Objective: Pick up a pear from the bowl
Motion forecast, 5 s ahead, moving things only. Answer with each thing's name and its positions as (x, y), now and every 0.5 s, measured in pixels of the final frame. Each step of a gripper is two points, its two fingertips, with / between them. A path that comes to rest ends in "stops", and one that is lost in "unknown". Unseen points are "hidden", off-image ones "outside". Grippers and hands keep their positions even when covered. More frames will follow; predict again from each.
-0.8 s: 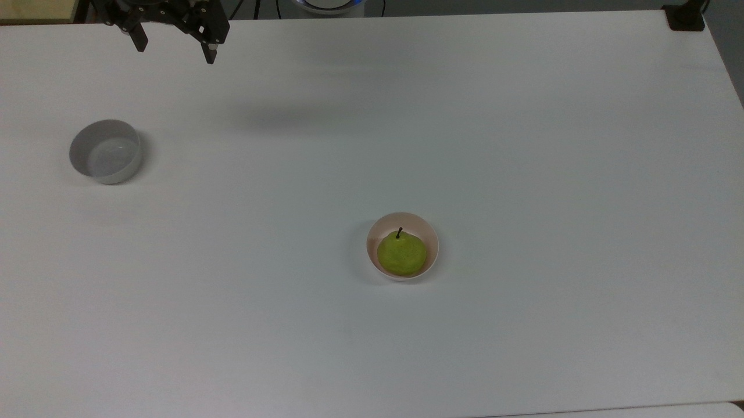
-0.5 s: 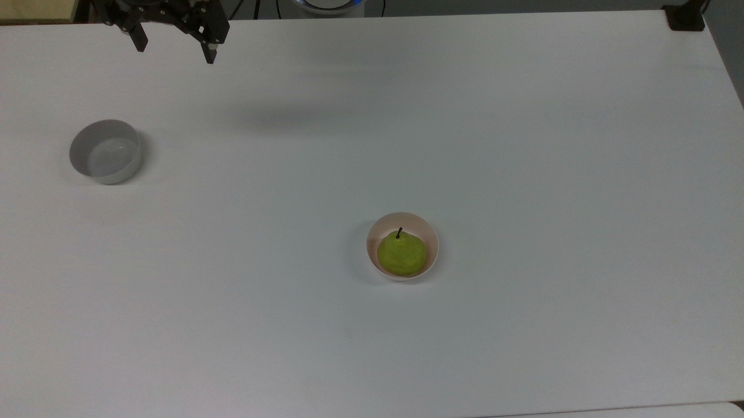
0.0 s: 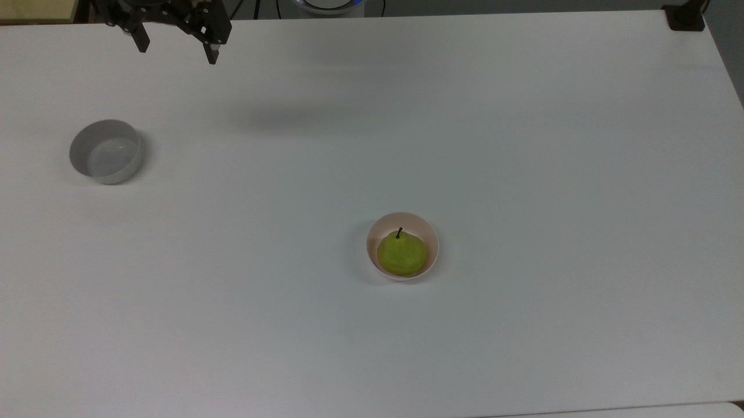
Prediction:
green pear: (402, 253) (402, 253) (402, 253) (402, 253) (402, 253) (405, 256) (405, 258) (403, 261) (385, 242) (301, 213) (248, 209)
gripper: (149, 49)/(212, 60) (163, 59)/(226, 68) (249, 105)/(313, 106) (355, 181)/(415, 183) (387, 229)/(441, 231) (385, 243)/(430, 245) (386, 248)/(425, 250) (386, 250)/(425, 252) (371, 235)/(417, 239) (287, 188)/(333, 194) (229, 196)/(270, 204)

